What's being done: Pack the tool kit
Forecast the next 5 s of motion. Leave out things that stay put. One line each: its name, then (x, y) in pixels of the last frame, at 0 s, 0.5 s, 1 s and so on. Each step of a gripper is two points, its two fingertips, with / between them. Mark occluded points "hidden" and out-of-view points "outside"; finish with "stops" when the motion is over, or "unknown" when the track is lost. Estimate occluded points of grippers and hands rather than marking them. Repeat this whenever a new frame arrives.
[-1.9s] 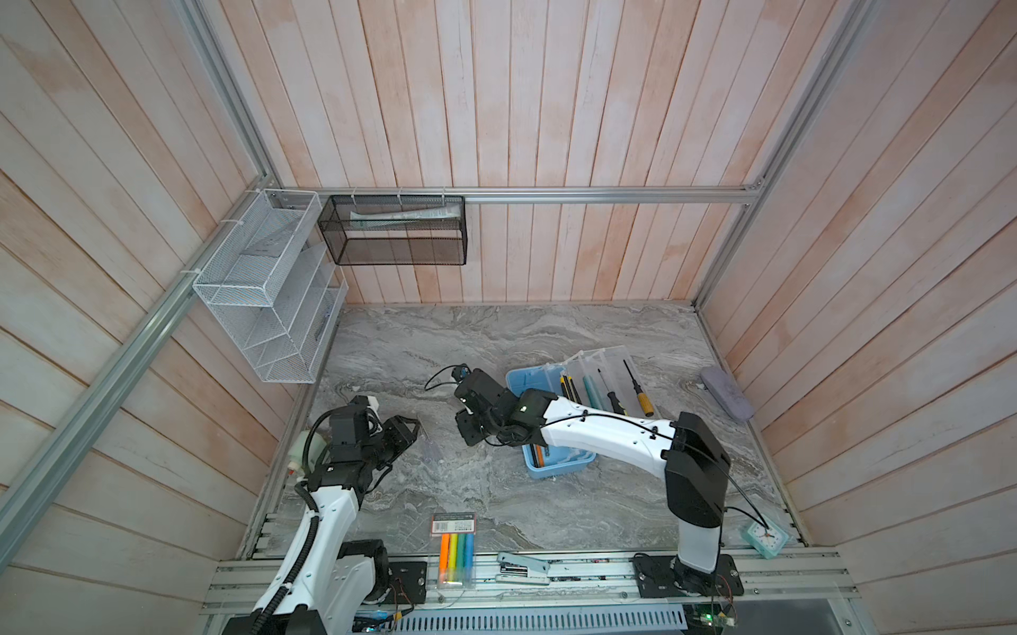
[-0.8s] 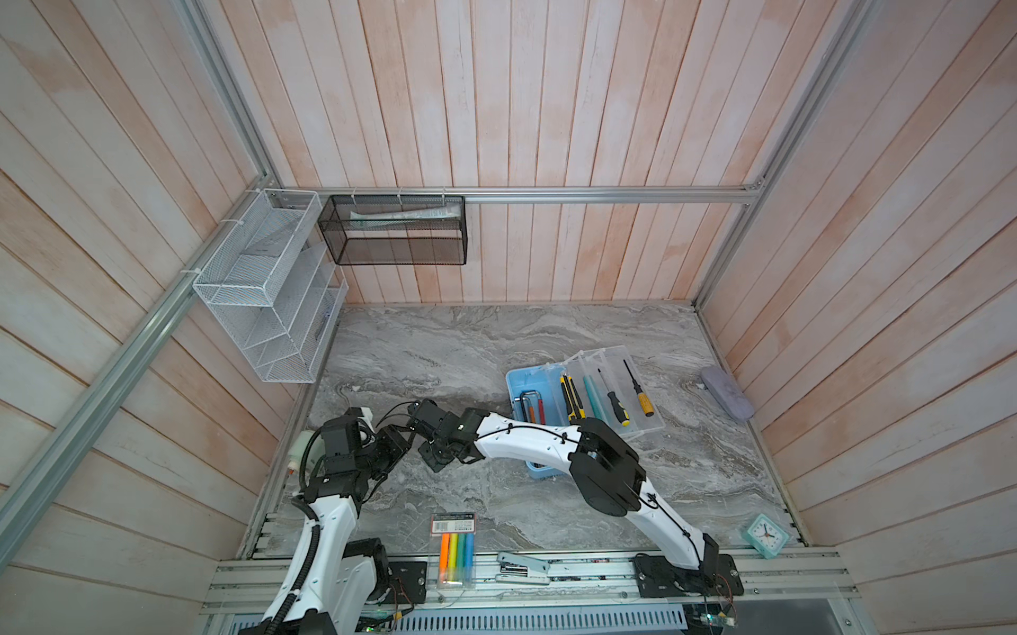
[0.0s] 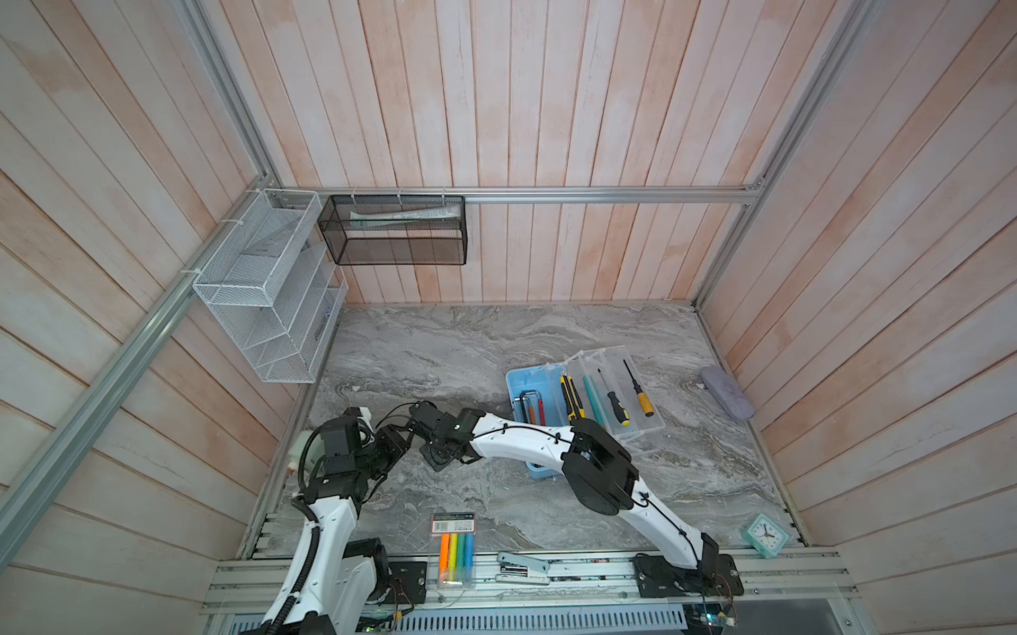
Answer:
robot's left gripper: (402, 443)/(413, 431) (402, 442)/(412, 430) (403, 445)/(415, 433) (404, 445)/(415, 433) (405, 445)/(416, 434) (405, 447)/(418, 436) (409, 442)/(424, 433) (413, 431)/(431, 425) (407, 433)/(429, 429) (417, 433)/(440, 431) (415, 433)/(438, 433)
robot's right gripper: (435, 452)/(441, 447) (448, 445)/(452, 442) (477, 430)/(481, 427) (576, 385)/(581, 384) (612, 394)/(617, 394) (607, 405)/(612, 404) (606, 410)/(615, 408) (598, 399)/(608, 398) (590, 397)/(601, 395) stops

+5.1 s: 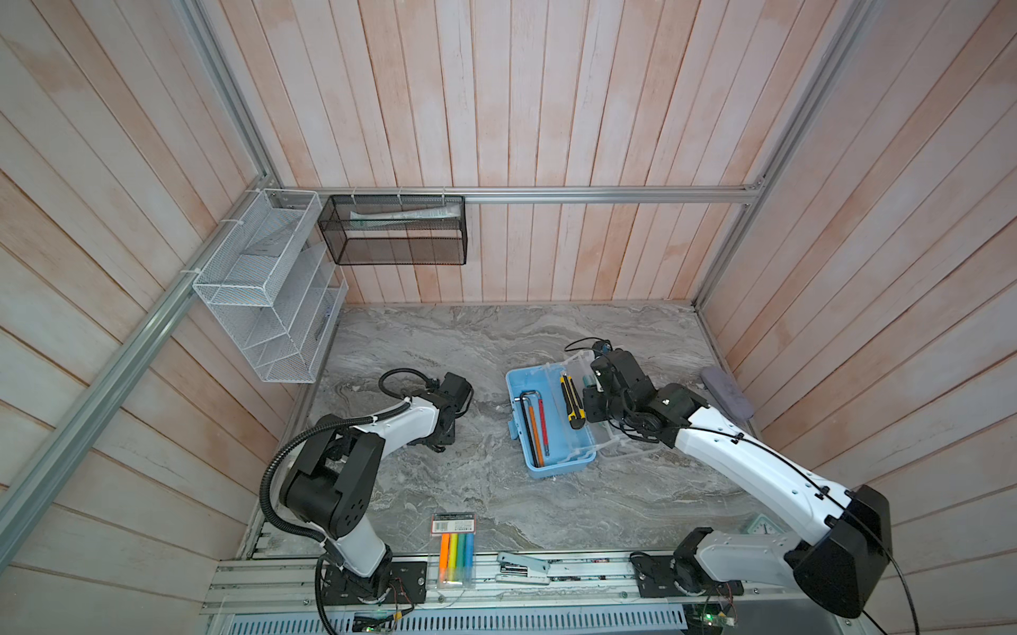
robot's left gripper: (415, 435)/(438, 435) (419, 431)/(439, 431) (424, 437)/(444, 435) (429, 443)/(438, 442) (445, 440)/(450, 439) (544, 391)/(549, 389) (620, 378)/(625, 376) (632, 392)/(637, 390) stops
robot's right gripper: (588, 395)/(598, 393) (588, 396)/(598, 395) (587, 399)/(596, 397) (584, 401)/(594, 399) (586, 400)/(595, 398) (638, 368)/(646, 369) (665, 364)/(674, 366) (672, 365)/(681, 367) (669, 373)/(678, 374) stops

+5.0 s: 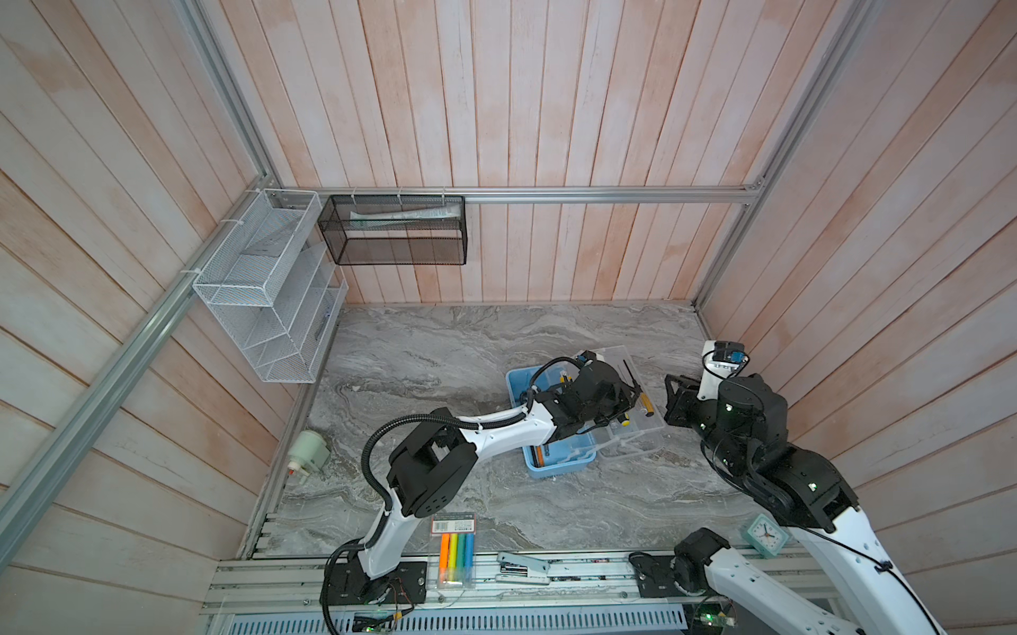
blue toolbox with clear lid: (582, 411) (582, 411) (582, 411) (582, 411) (582, 411) (575, 408) (547, 393) stops
small clear-handled screwdriver: hidden hidden (623, 394) (623, 394) (623, 394) (615, 389) (582, 370) stops
robot's left gripper: (631, 397)/(638, 392) (628, 395)/(637, 390) (539, 355)/(554, 349) (497, 376)/(512, 371) (496, 383)/(509, 380) (508, 377)/(511, 377) (470, 371)/(472, 370) (475, 363)/(477, 362) (478, 361)/(480, 360) (478, 361)/(480, 360) (487, 362)/(490, 361)
robot's right gripper: (668, 377)/(677, 378) (666, 378)/(676, 379) (661, 394)/(673, 397) (640, 394)/(661, 399) (636, 388)/(656, 393) (640, 398)/(660, 404) (639, 425)/(654, 433) (624, 418)/(636, 424) (612, 417)/(620, 422) (615, 415)/(617, 416) (626, 414)/(628, 415)

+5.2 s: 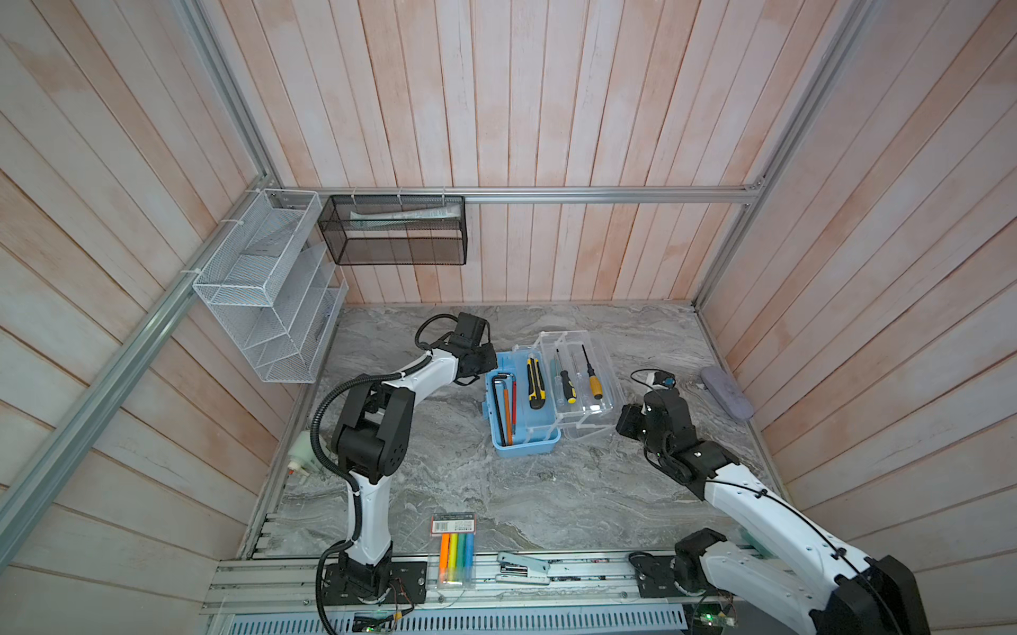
robot's left gripper: (488, 362)/(490, 361) (487, 361)/(489, 360) (503, 366)/(505, 366) (493, 356)/(506, 352) (469, 348)/(502, 338) (469, 397)/(498, 390) (494, 418)/(521, 415) (493, 429)/(517, 426) (491, 436)/(514, 433) (490, 434)/(523, 434) (465, 417)/(500, 414)
robot's right gripper: (623, 407)/(625, 408) (565, 388)/(567, 388) (504, 415)/(516, 411) (523, 397)/(535, 393) (541, 385)/(553, 383) (550, 382)/(560, 381) (557, 386)/(567, 386) (563, 386)/(572, 386) (564, 387)/(573, 388) (557, 393)/(565, 393) (556, 391)/(563, 392)

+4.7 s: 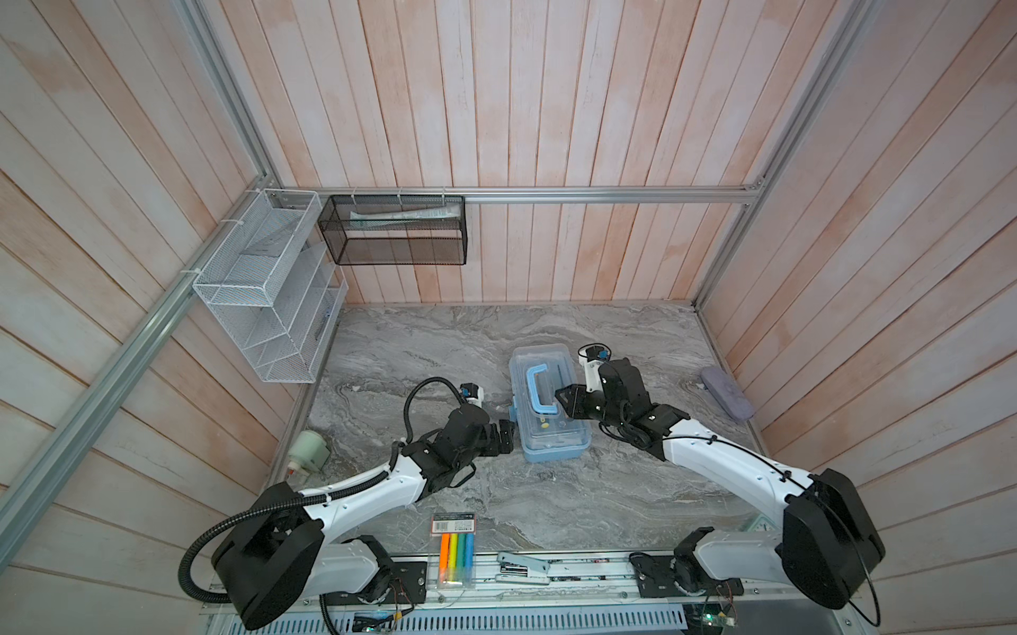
robot's left gripper: (476, 427)/(513, 426) (459, 424)/(492, 418) (466, 433)/(501, 438) (475, 425)/(509, 434) (486, 421)/(518, 430) (487, 414)/(519, 421) (476, 408)/(508, 413) (483, 402)/(511, 405) (492, 408)/(516, 408) (499, 405)/(521, 403) (508, 401)/(520, 397)

